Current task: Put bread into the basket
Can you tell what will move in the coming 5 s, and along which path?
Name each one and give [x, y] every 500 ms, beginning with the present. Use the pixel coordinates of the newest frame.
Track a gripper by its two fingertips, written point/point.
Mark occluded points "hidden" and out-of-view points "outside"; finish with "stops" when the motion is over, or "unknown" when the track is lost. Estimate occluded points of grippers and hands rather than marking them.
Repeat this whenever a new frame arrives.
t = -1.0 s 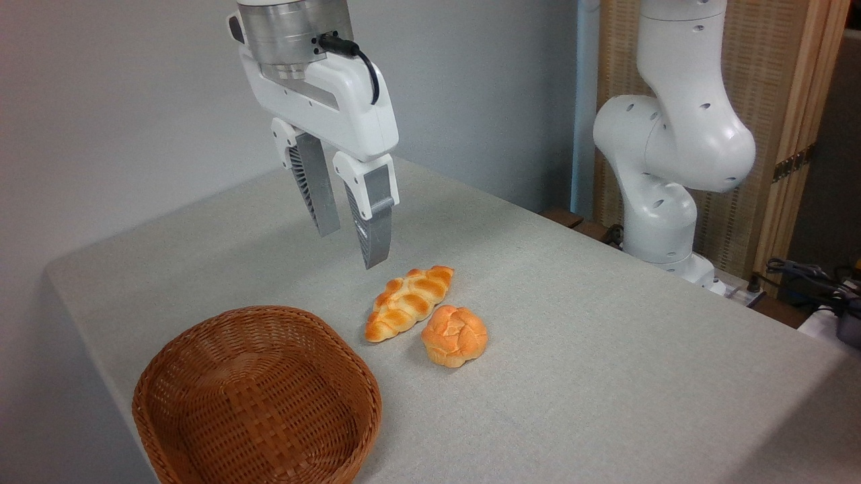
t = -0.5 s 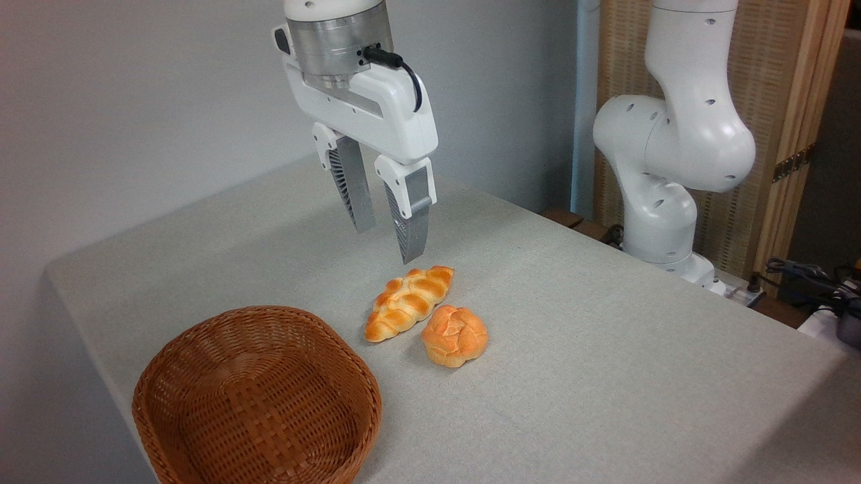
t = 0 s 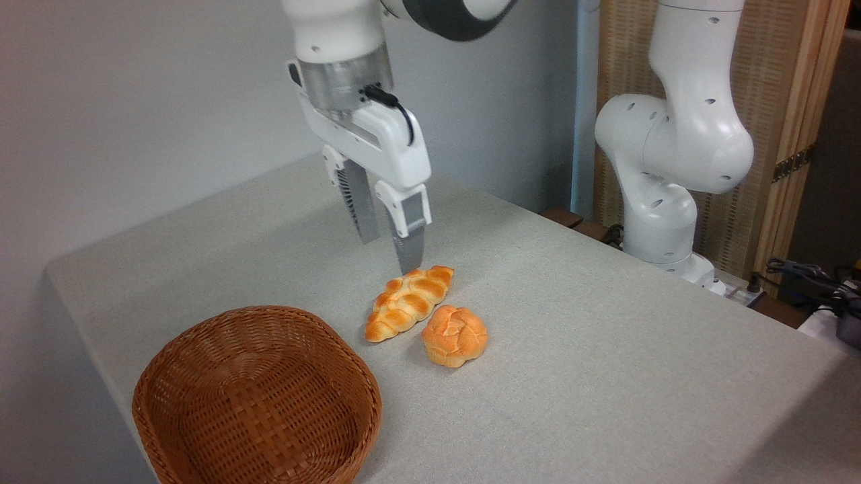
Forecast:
long braided bread: [409, 302] [409, 302] [409, 302] [409, 302] [408, 296] [392, 273] [326, 265] [246, 339] [234, 363] [235, 385] [237, 389]
robot gripper: [371, 241]/[412, 273] [391, 259]/[435, 285] [395, 271]/[431, 292] [398, 283]/[427, 300] [400, 281]/[424, 295] [384, 257]/[406, 269] [321, 246]/[341, 260] [247, 321]/[261, 337] [235, 328]/[253, 354] [246, 298]/[277, 331] [285, 258]/[329, 289]

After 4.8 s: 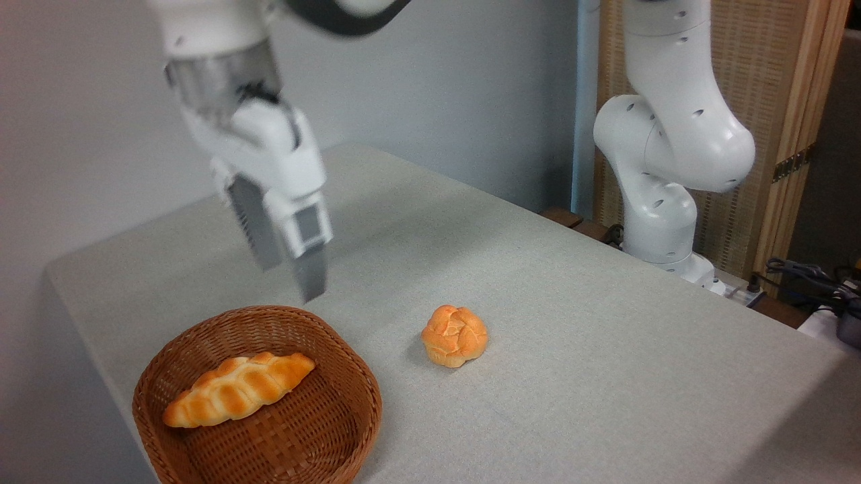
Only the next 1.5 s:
robot gripper: [270, 266]/[313, 297] [307, 246]/[352, 276] [336, 229]/[382, 259] [335, 227]/[382, 257]

